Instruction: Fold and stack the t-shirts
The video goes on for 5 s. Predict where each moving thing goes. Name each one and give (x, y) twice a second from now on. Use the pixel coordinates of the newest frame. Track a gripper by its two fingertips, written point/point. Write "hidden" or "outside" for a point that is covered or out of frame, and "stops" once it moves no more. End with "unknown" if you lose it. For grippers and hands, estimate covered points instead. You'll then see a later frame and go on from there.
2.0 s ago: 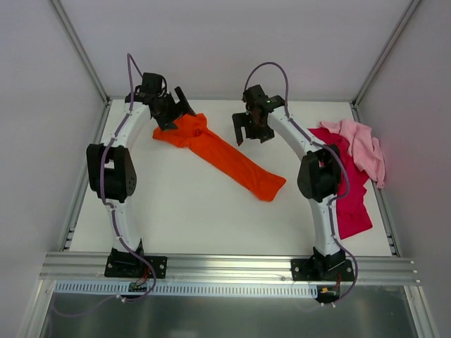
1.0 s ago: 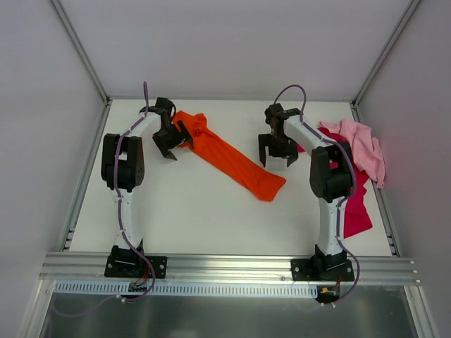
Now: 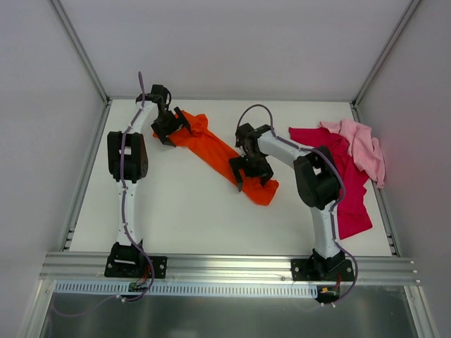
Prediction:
orange t-shirt: (216, 155) (215, 159) (218, 167) stops
robot's left gripper: (176, 146)/(192, 134) (187, 142)/(200, 129) (204, 140)/(216, 128) (194, 141)/(209, 129) (184, 139)/(201, 127) (202, 170)/(219, 160) (212, 186)/(231, 179) (209, 204)/(229, 197) (204, 210)/(224, 204) (211, 213)/(224, 208) (214, 210)/(217, 209)
robot's right gripper: (240, 190)/(261, 185) (223, 202)/(242, 197) (202, 212)/(218, 204) (215, 202)/(232, 189) (244, 136)/(268, 129) (231, 138)/(250, 140) (223, 136)/(240, 138) (217, 131)/(231, 136) (226, 143)/(241, 147) (225, 130)/(240, 134) (232, 139)/(249, 142)

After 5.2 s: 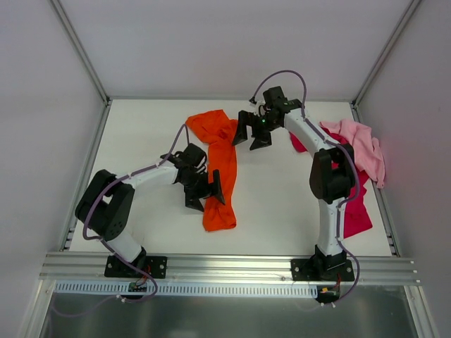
robot's left gripper: (205, 210)/(225, 203) (197, 208)/(219, 202) (202, 133)/(221, 122) (195, 139)/(213, 127) (201, 135)/(216, 121) (213, 127)/(224, 112) (211, 126)/(223, 112) (198, 146)/(215, 134) (195, 193)/(214, 181) (192, 210)/(210, 199) (195, 213)/(219, 209)
robot's right gripper: (233, 145)/(250, 148) (234, 142)/(251, 145) (243, 159)/(261, 160) (251, 180)/(270, 178) (253, 185)/(273, 182) (254, 185)/(274, 182) (251, 187)/(270, 184) (242, 180)/(261, 175) (260, 145)/(284, 147) (265, 128)/(289, 133) (263, 124)/(287, 129)

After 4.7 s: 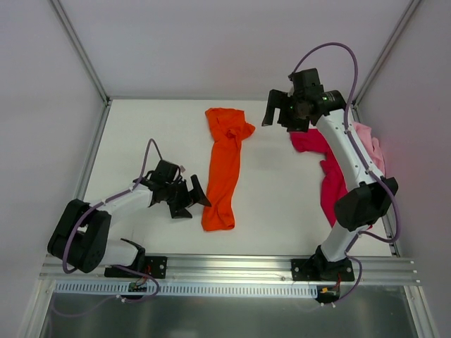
robot's left gripper: (192, 215)/(211, 204) (191, 214)/(215, 212) (187, 222)/(211, 220) (196, 203)/(220, 211) (191, 200)/(212, 215) (194, 203)/(219, 207) (198, 212)/(221, 216) (201, 215)/(224, 218) (204, 219)/(226, 220) (211, 221)/(218, 221) (217, 205)/(218, 205)

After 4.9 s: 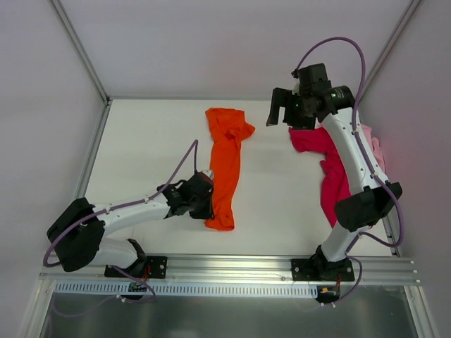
orange t-shirt: (225, 165) (226, 151) (227, 144) (227, 141) stops
robot's left gripper: (212, 216)/(214, 216) (221, 177)/(222, 177) (224, 157)/(225, 157) (221, 148)/(222, 148) (219, 134)/(224, 133) (208, 139)/(230, 137) (199, 139)/(223, 138) (216, 139)/(237, 138) (216, 137)/(237, 136) (204, 116)/(224, 112) (207, 134)/(230, 132)
robot's right gripper: (268, 124)/(293, 128) (268, 134)/(292, 137) (273, 141)/(298, 144) (274, 143)/(299, 146) (274, 144)/(299, 146) (273, 144)/(298, 146) (270, 144)/(295, 146) (269, 141)/(293, 143) (272, 151)/(296, 153) (270, 163)/(293, 164) (264, 161)/(287, 160)

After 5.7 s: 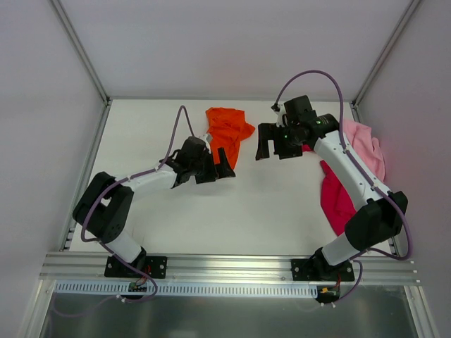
robot's left gripper: (215, 179)/(235, 174) (211, 185)/(229, 178) (208, 172)/(226, 163) (211, 163)/(226, 156) (214, 164)/(221, 160) (207, 168)/(221, 161) (203, 158)/(215, 152) (203, 157)/(214, 150) stops
robot's right gripper: (257, 158)/(279, 157) (259, 164)/(282, 162) (258, 164)/(281, 162) (260, 164)/(283, 161) (260, 161)/(283, 158) (242, 154)/(262, 159) (234, 160)/(252, 169) (222, 165)/(238, 174) (220, 153)/(235, 161) (229, 158)/(245, 165) (225, 154)/(239, 163)

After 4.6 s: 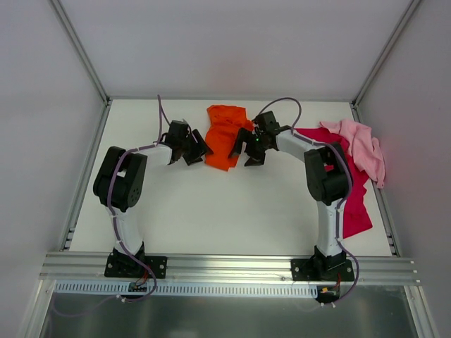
robot's left gripper: (202, 159)/(212, 152) (204, 156)/(211, 149) (204, 155)/(210, 150) (208, 158)/(211, 154) (211, 159)/(212, 158) (213, 152)/(214, 151) (214, 137)/(214, 137) (218, 132)/(219, 131) (221, 128)/(221, 128) (221, 126)/(222, 126) (223, 124)/(224, 124)
robot's right gripper: (229, 157)/(245, 165) (224, 154)/(238, 163) (229, 159)/(235, 163) (229, 158)/(235, 162) (226, 159)/(227, 160) (227, 161)/(228, 161) (232, 146)/(232, 146) (234, 144)/(234, 144) (238, 135)/(239, 135) (238, 136)/(239, 136) (243, 127)/(243, 127)

